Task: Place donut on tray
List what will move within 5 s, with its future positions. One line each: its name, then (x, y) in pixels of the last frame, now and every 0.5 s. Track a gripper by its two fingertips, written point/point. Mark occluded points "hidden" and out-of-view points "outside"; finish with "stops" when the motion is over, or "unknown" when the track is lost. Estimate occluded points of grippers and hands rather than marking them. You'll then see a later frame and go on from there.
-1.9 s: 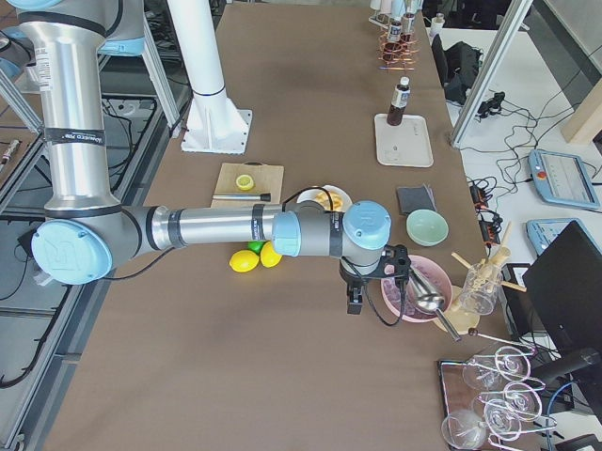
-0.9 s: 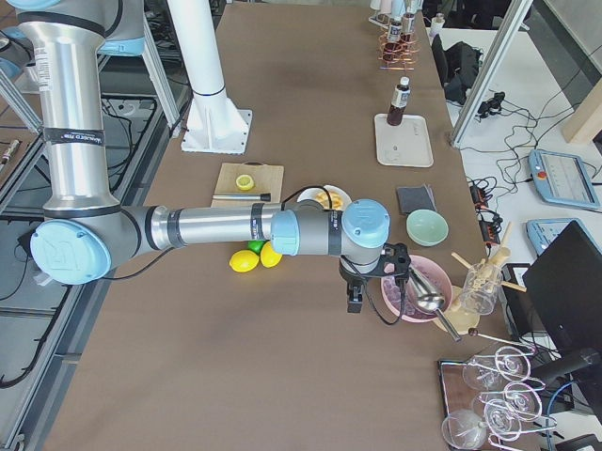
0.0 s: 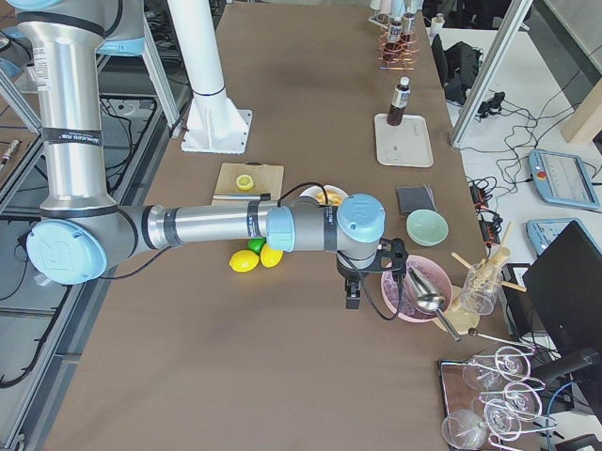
white plate with donut: (325, 208) (325, 208) (325, 208) (325, 208) (325, 208) (325, 208) (325, 208) (325, 208) (325, 208) (325, 208) (339, 198)
black robot gripper: (352, 308)/(352, 300) (350, 306)/(350, 298) (349, 296)/(349, 288) (347, 285)/(347, 278) (344, 273)/(344, 265) (336, 255)/(336, 248) (329, 245)/(329, 237) (323, 245)/(323, 237) (321, 241)/(321, 234) (321, 236)/(321, 231) (329, 226)/(330, 222)

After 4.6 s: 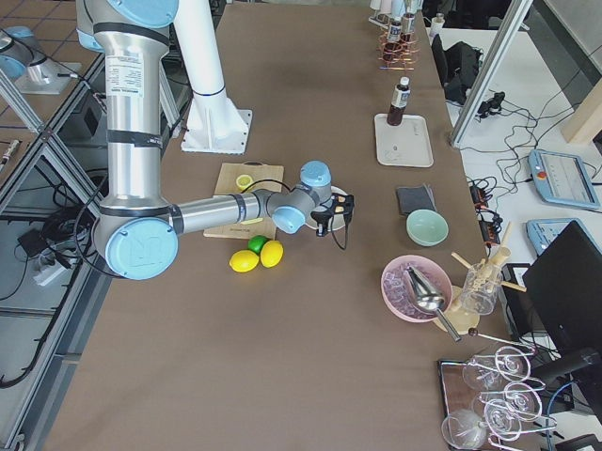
white plate with donut: (325, 208) (341, 197) (358, 186) (376, 173) (393, 157) (402, 149) (410, 141) (412, 138) (409, 141) stops
black robot gripper: (321, 236)/(321, 231) (330, 225)/(331, 221) (340, 215)/(340, 210) (353, 200)/(354, 196) (371, 179)/(372, 175) (379, 166)/(380, 162) (388, 152)/(389, 149) (391, 147)/(391, 143) (391, 149)/(390, 143) (390, 150)/(388, 144) (389, 155)/(385, 148)

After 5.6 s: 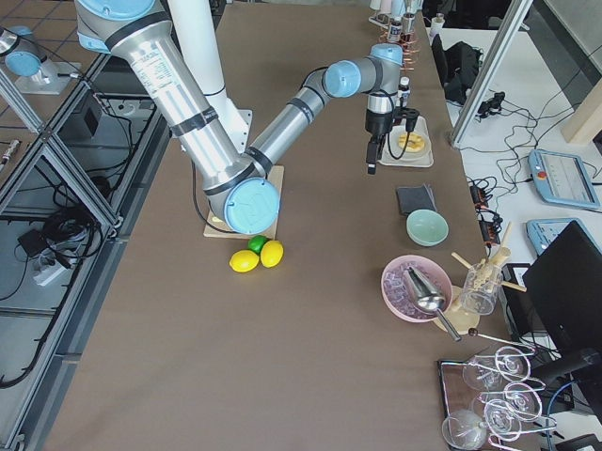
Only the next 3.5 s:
black robot gripper: (372, 174)/(370, 166) (369, 219)/(367, 211) (366, 264)/(365, 256) (364, 307)/(363, 299) stops

